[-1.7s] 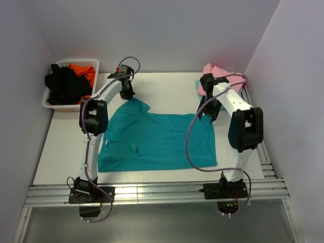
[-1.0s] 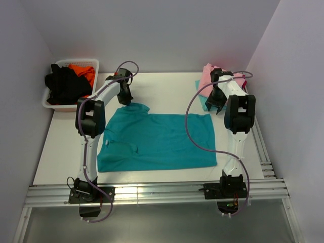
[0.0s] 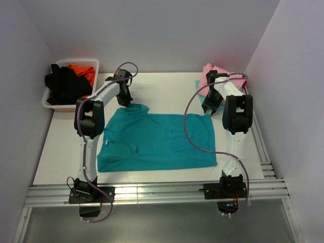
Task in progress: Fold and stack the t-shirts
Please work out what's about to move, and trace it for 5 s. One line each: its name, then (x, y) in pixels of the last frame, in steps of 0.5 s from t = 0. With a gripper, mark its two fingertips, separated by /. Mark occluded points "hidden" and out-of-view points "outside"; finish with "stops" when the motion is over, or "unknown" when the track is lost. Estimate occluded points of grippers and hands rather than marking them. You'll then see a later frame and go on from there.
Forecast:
teal t-shirt: (154, 140) (154, 140) (156, 138) (157, 137) (159, 143) (159, 147) (159, 148) (159, 148) (160, 151) stops
robot's left gripper: (128, 107)/(128, 107) (128, 108)/(128, 108) (127, 101)/(127, 101) (121, 103)/(121, 103) (117, 122)/(117, 122) (107, 147)/(123, 139) (134, 131)/(134, 131) (137, 134)/(137, 134) (141, 148)/(141, 148) (143, 171)/(143, 171) (140, 146)/(143, 145)
robot's right gripper: (206, 113)/(211, 115) (208, 117)/(208, 117) (208, 108)/(208, 108) (211, 109)/(211, 109) (213, 124)/(213, 124) (207, 125)/(221, 132) (207, 121)/(221, 128) (208, 122)/(222, 129) (208, 123)/(221, 129) (206, 126)/(220, 133) (206, 126)/(217, 131)

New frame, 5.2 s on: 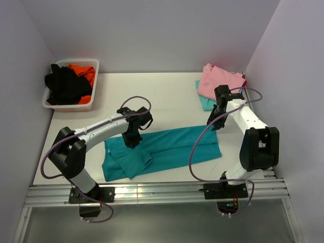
teal t-shirt: (160, 151) (157, 145) (153, 139) (149, 135) stops
robot's left gripper: (133, 148)/(133, 148) (130, 151)/(130, 151) (129, 146)/(129, 146) (148, 104)/(148, 104) (155, 75)/(166, 69) (131, 84)/(143, 78) (119, 169)/(131, 165) (115, 181)/(126, 176) (123, 185)/(131, 182) (128, 183)/(129, 183) (133, 179)/(133, 179)
robot's right gripper: (209, 128)/(211, 130) (206, 137)/(206, 137) (196, 144)/(196, 144) (165, 174)/(165, 174) (144, 161)/(153, 154) (158, 151)/(168, 146) (165, 167)/(175, 166) (162, 161)/(171, 164) (169, 159)/(178, 162) (166, 172)/(176, 174) (160, 181)/(169, 182)

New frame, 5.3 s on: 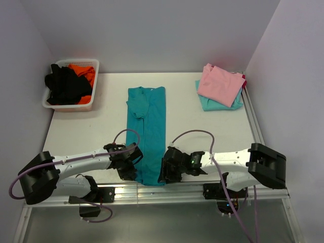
teal t-shirt: (146, 136) (147, 135) (147, 130) (146, 123) (146, 121) (146, 120) (146, 120) (146, 120) (146, 120) (147, 121) (150, 122)
robot's left gripper: (133, 179)/(133, 179) (129, 178)/(129, 178) (136, 159)/(136, 159) (130, 141)/(130, 141) (128, 125)/(129, 125) (112, 102)/(125, 91) (111, 146)/(125, 136) (119, 151)/(131, 141) (124, 152)/(135, 143) (127, 150)/(132, 146) (129, 147)/(129, 147)
robot's right gripper: (158, 181)/(165, 182) (163, 180)/(163, 180) (157, 167)/(157, 167) (164, 146)/(164, 146) (156, 126)/(157, 126) (169, 105)/(184, 109) (167, 138)/(182, 143) (158, 142)/(172, 147) (159, 144)/(166, 146) (164, 147)/(164, 147) (167, 146)/(167, 146)

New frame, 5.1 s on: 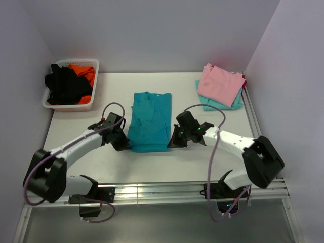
teal t-shirt: (150, 123) (155, 135) (156, 133) (152, 123) (152, 123) (152, 123) (153, 117) (170, 98) (213, 86) (222, 88) (224, 89)
folded pink t-shirt: (220, 85) (220, 85) (220, 85) (220, 85) (220, 85) (220, 85) (220, 85) (221, 85) (223, 85) (228, 85) (229, 86)
folded light turquoise t-shirt: (219, 94) (219, 94) (219, 94) (219, 94) (219, 94) (219, 94) (219, 94) (219, 94) (221, 94) (226, 95) (228, 96)
robot's left gripper: (130, 147)/(130, 147) (127, 150)/(127, 150) (132, 138)/(132, 138) (129, 105)/(142, 97) (124, 109)/(137, 100) (117, 122)/(131, 111) (110, 132)/(125, 121) (110, 137)/(124, 126) (110, 147)/(124, 135) (108, 148)/(122, 136) (107, 149)/(121, 137)
robot's right gripper: (168, 146)/(168, 146) (178, 153)/(178, 153) (180, 150)/(180, 150) (172, 100)/(186, 105) (175, 119)/(189, 125) (163, 126)/(177, 131) (165, 123)/(165, 123) (180, 91)/(180, 91) (231, 86)/(231, 86) (237, 88)/(237, 88) (236, 86)/(245, 97)

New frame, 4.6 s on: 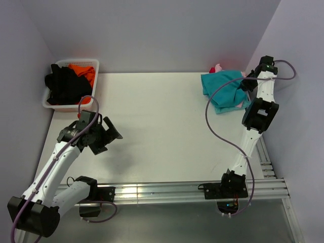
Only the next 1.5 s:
robot's left gripper: (107, 148)/(121, 137) (106, 148)/(120, 136) (105, 132)/(120, 122) (106, 126)/(121, 117)
robot's right gripper: (239, 90)/(239, 90) (235, 87)/(245, 98) (248, 79)/(259, 93) (214, 100)/(230, 110)

